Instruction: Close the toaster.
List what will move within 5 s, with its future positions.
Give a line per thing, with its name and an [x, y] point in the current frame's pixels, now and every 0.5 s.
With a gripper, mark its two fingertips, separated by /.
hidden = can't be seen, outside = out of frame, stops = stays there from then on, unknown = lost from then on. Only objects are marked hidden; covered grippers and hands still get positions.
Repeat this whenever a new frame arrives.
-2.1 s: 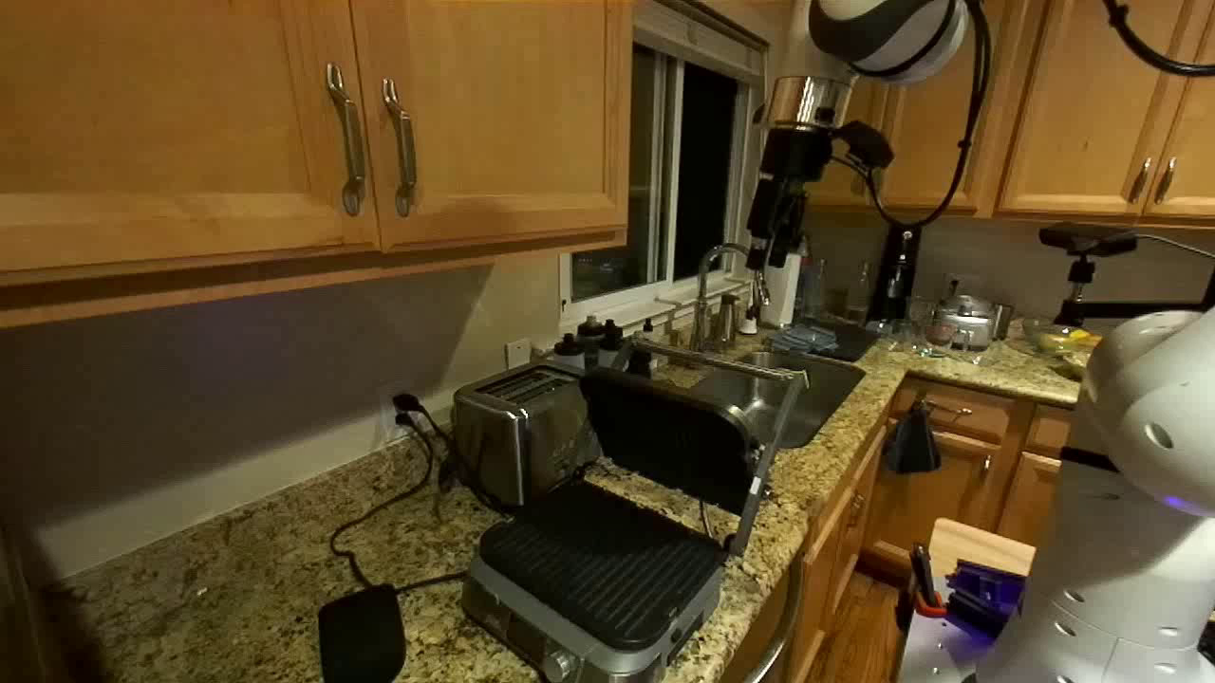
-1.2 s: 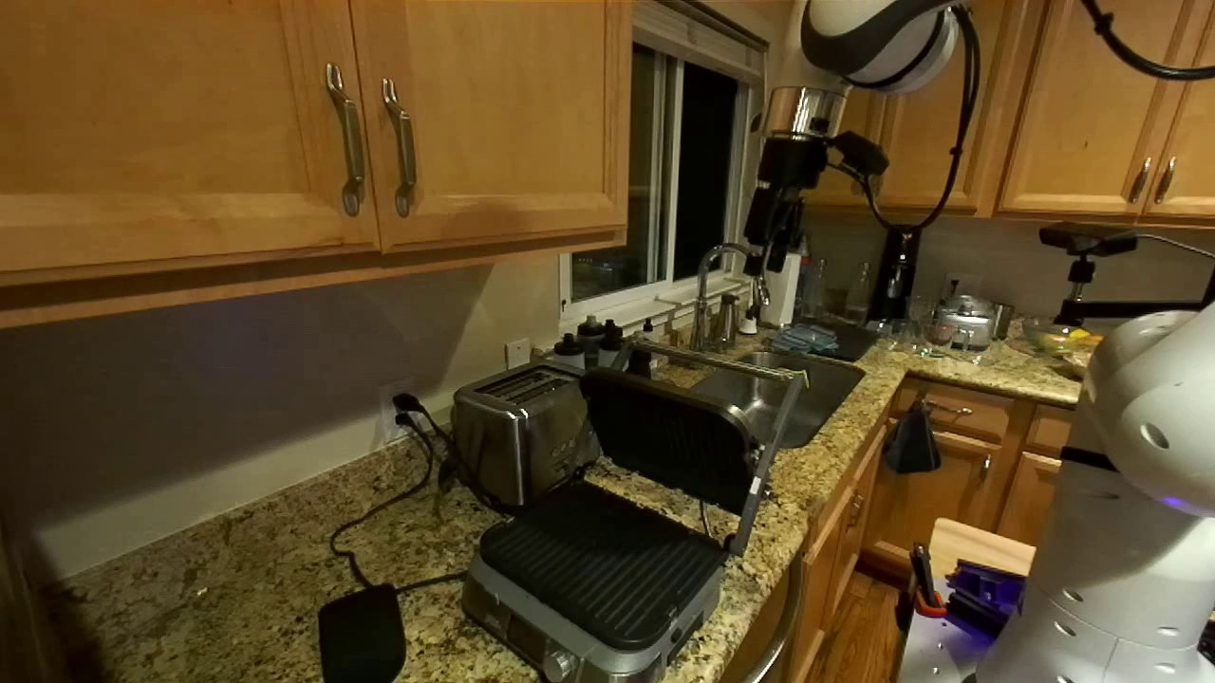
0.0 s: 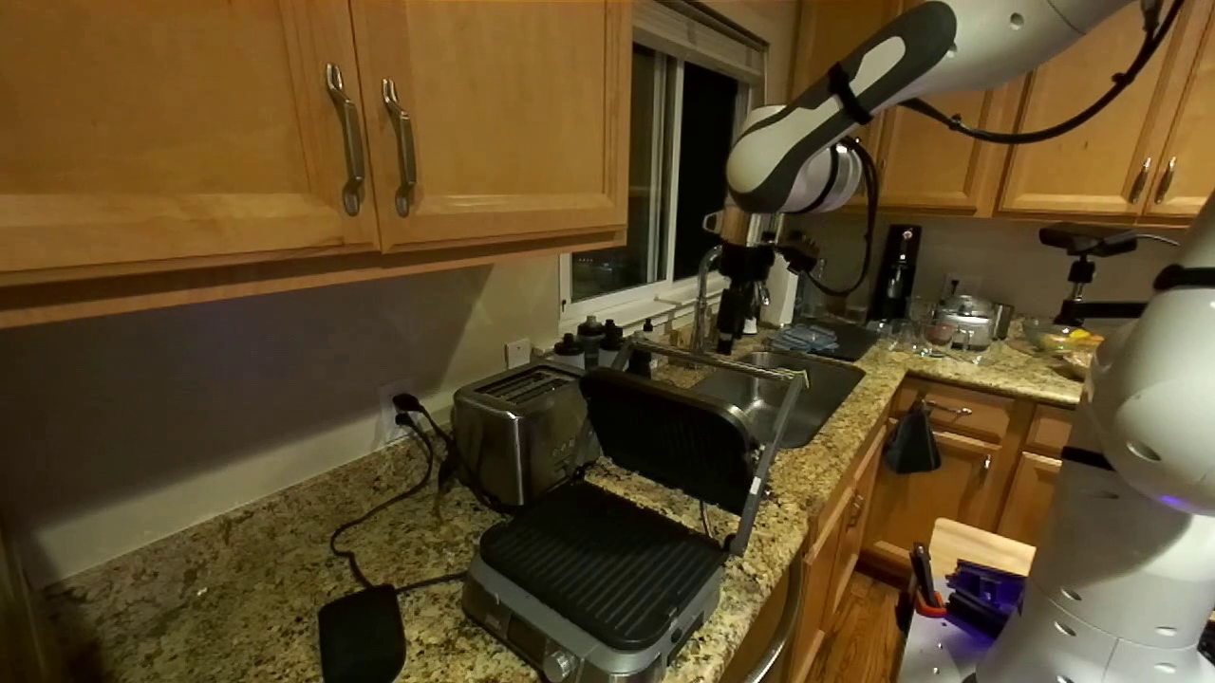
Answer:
gripper: [736, 336]/[726, 351] [734, 343]/[724, 359] [732, 345]/[722, 362] [728, 358]/[716, 377] [723, 385]/[714, 398] [720, 392]/[716, 396] [716, 391]/[715, 392] [716, 391]/[715, 392] [713, 385]/[712, 386] [688, 371]/[687, 373] [657, 375]/[656, 377]

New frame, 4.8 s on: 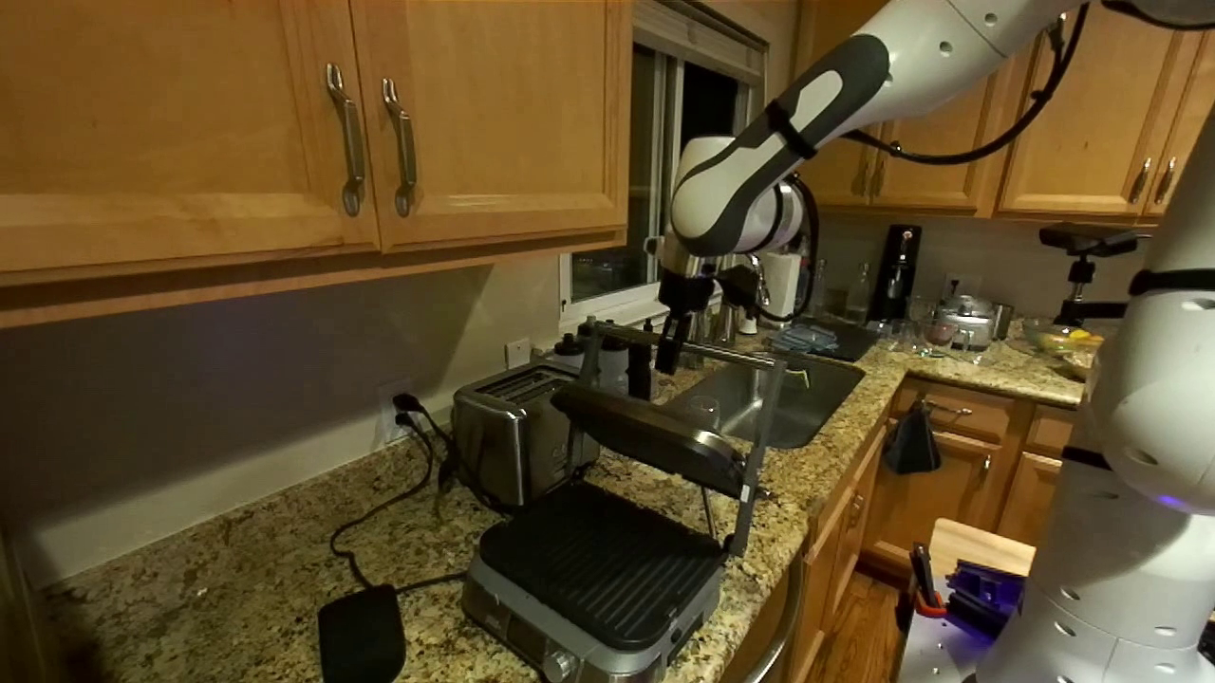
silver and black panini press toaster: [615, 526] [610, 531] [604, 541] [598, 547] [598, 553] [597, 560] stops
gripper: [668, 375]/[667, 377] [636, 380]/[635, 382] [600, 417]/[600, 420] [579, 456]/[579, 459] [565, 479]/[565, 481] [548, 518]/[548, 519] [540, 546]/[540, 547] [536, 555]/[535, 556] [538, 542]/[536, 558] [541, 503]/[540, 538] [542, 478]/[538, 518]

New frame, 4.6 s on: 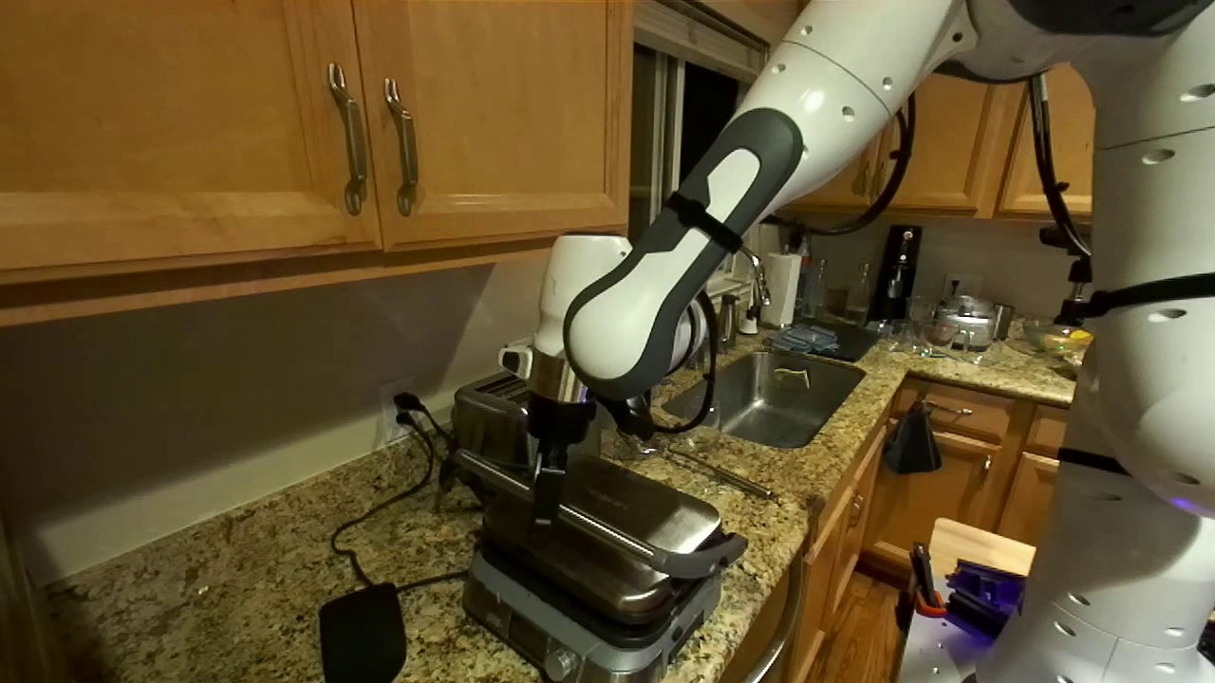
gripper: [542, 493]/[540, 532] [544, 479]/[538, 518] [561, 472]/[546, 503] [563, 516]/[555, 546] [561, 510]/[559, 533] [565, 486]/[563, 526] [564, 493]/[565, 535] [551, 491]/[558, 537] [542, 498]/[547, 548] [535, 479]/[540, 532] [545, 441]/[547, 492]

